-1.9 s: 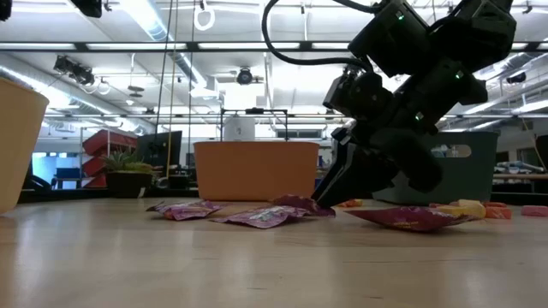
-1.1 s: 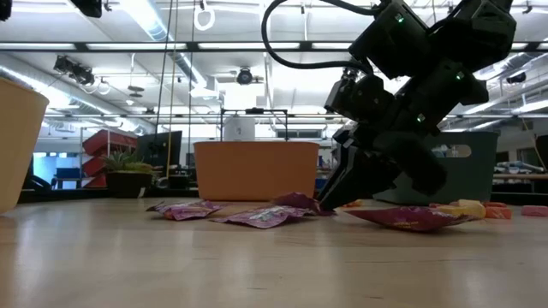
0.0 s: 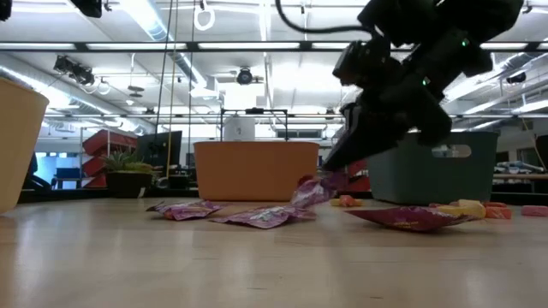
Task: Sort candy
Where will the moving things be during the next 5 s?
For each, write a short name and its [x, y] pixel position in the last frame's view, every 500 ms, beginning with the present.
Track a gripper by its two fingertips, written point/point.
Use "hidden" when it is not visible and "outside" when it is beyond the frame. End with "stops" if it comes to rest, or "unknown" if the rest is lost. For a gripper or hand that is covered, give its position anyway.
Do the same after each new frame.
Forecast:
purple candy packet: [317, 190] [323, 205] [317, 206] [316, 206] [313, 204] [311, 180] [319, 118] [341, 90] [358, 56] [372, 71] [394, 103]
robot's right gripper: [326, 169]/[326, 169] [341, 190]/[340, 189] [338, 212]/[334, 205] [335, 217]/[332, 211] [334, 215]/[334, 215] [330, 186]/[330, 186] [339, 126]/[339, 126] [361, 99]/[361, 99] [373, 64]/[373, 64] [388, 82]/[388, 82] [406, 110]/[406, 110]

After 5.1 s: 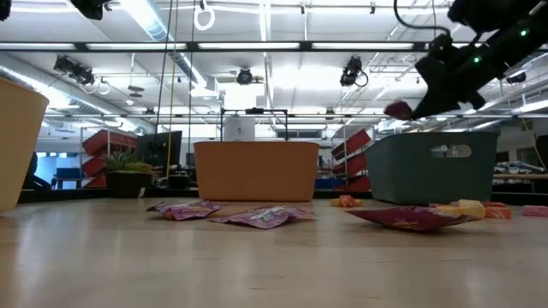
robot's right gripper: [414, 119]/[414, 119] [437, 149]/[437, 149] [439, 154]/[439, 154] [444, 158]/[444, 158] [443, 158]/[445, 158] [435, 150]/[440, 150] [381, 85]/[382, 89] [387, 57]/[382, 63] [385, 58]/[373, 68] [416, 123]/[396, 126] [455, 209]/[414, 196]

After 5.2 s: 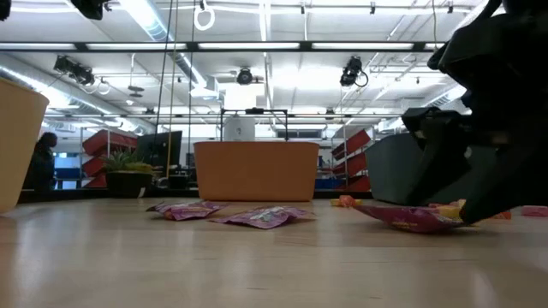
purple candy packet: [413, 219] [406, 219] [403, 215] [398, 188] [375, 118] [363, 82] [378, 95] hidden hidden hidden hidden
robot's right gripper: [456, 223]/[411, 206] [446, 241]/[405, 222] [427, 235]/[412, 228] [418, 213]/[414, 211] [377, 116]/[376, 116] [370, 90]/[369, 90] [374, 92]/[374, 92] [402, 127]/[403, 127] [417, 143]/[418, 143] [421, 161]/[422, 161] [419, 177]/[421, 177]

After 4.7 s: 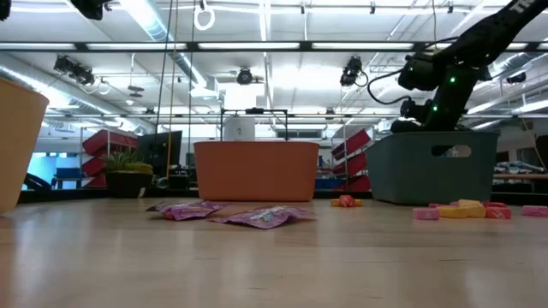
robot's right gripper: [420, 168]/[421, 168] [419, 180]/[423, 180] [413, 172]/[421, 172] [399, 137]/[407, 139] [361, 58]/[363, 65] outside/[345, 7] [330, 18]/[326, 28] [315, 68]/[311, 75] [281, 93]/[279, 98] [285, 110]/[282, 113] [289, 166]/[286, 161]

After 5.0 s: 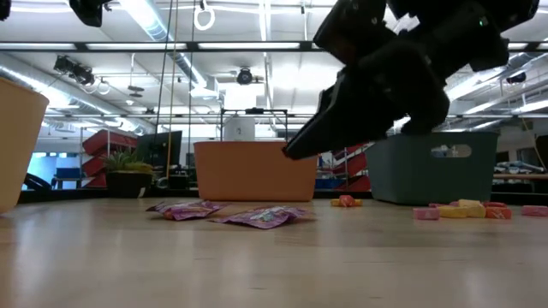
purple candy packet: [263, 216] [263, 216] [263, 216] [262, 216] [257, 216] [256, 214] [262, 212] [265, 163] [287, 96] [323, 73] [356, 80]
robot's right gripper: [289, 161]/[286, 157] [285, 195]/[282, 184] [288, 212]/[284, 198] [291, 218]/[287, 203] [295, 225]/[291, 214] [293, 225]/[291, 220] [292, 223]/[292, 223] [293, 173]/[293, 173] [313, 90]/[313, 90] [344, 76]/[344, 76] [377, 83]/[377, 83]

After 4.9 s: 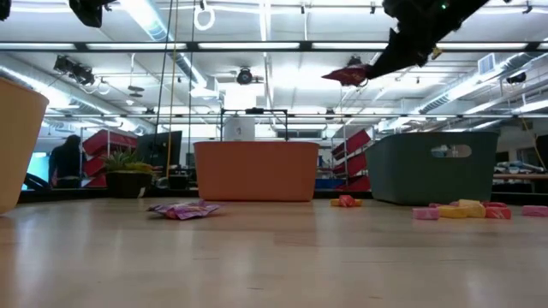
purple candy packet: [349, 75] [383, 98] [413, 133] hidden hidden hidden hidden hidden hidden hidden hidden
robot's right gripper: [368, 77]/[368, 77] [399, 100]/[399, 100] [427, 135]/[427, 135] [439, 163]/[439, 163] [430, 175]/[430, 175] [424, 176]/[424, 176] [419, 174]/[424, 174] [413, 161]/[423, 161] [384, 115]/[391, 118] [339, 52]/[339, 61] [297, 24]/[296, 35]

